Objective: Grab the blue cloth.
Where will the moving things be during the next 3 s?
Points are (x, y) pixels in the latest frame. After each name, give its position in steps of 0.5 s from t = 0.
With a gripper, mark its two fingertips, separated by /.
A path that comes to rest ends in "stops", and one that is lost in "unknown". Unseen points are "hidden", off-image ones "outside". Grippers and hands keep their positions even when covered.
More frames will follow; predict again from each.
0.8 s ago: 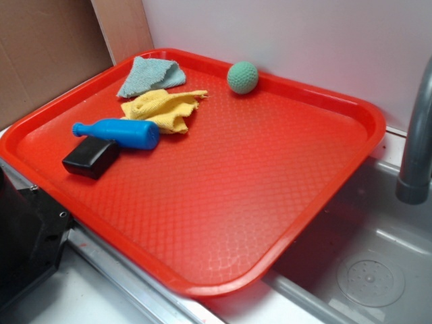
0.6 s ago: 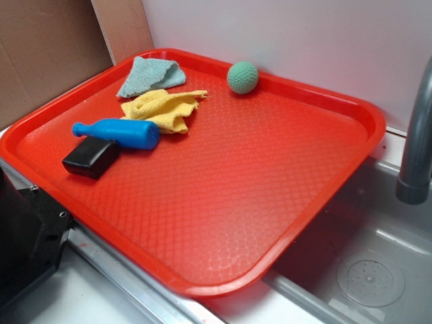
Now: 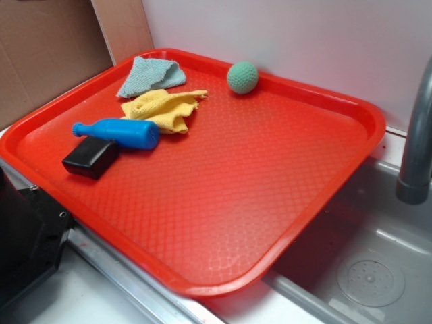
light blue cloth: (150, 76) (150, 76) (150, 76) (149, 76) (149, 74) (145, 74) (139, 53)
robot's right gripper: (5, 1)/outside (36, 28)/(86, 13) (76, 52)/(121, 38) (118, 77)/(158, 65) (141, 79)/(168, 71) (143, 73)/(157, 70) (142, 50)/(156, 47)

